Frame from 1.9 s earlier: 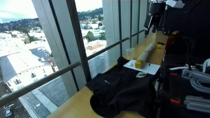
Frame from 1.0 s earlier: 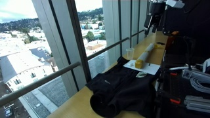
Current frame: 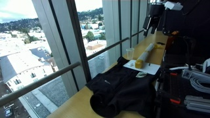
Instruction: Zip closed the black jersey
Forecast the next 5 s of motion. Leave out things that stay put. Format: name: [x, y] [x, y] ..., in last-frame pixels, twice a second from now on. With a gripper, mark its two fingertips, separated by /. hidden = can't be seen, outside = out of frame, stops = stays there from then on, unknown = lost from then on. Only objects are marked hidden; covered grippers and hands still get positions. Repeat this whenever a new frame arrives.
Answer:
gripper: [152, 33]/[145, 35] [146, 41]/[140, 43] [141, 52]/[137, 54] [139, 57]/[135, 60] [138, 63]/[134, 66] [135, 67]/[132, 71] [134, 69]/[131, 73] [133, 70]/[130, 74] [133, 70]/[130, 74] [133, 72]/[132, 74] [133, 73]/[132, 74]

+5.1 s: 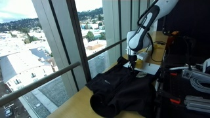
zipper pull: [133, 73] [132, 73] [132, 74] [130, 77] [128, 81] [125, 85] [119, 89] [115, 95] [111, 101] [110, 104] [109, 106]
gripper: [133, 73]/[132, 74] [132, 74]/[132, 74] [133, 75]/[132, 76] [130, 77]/[130, 77] [128, 81]/[128, 82] [124, 86]/[124, 86] [118, 91]/[118, 91] [114, 96]/[114, 97] [111, 102]/[111, 102] [110, 105]/[110, 106] [108, 108]/[108, 109]

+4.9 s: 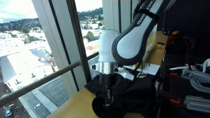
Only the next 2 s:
zipper pull: [109, 106] [111, 105] [112, 103] stops
gripper: [107, 108]/[108, 109] [107, 107]/[108, 112] [114, 84]/[114, 91] [131, 61]/[130, 66] [140, 47]/[139, 51]

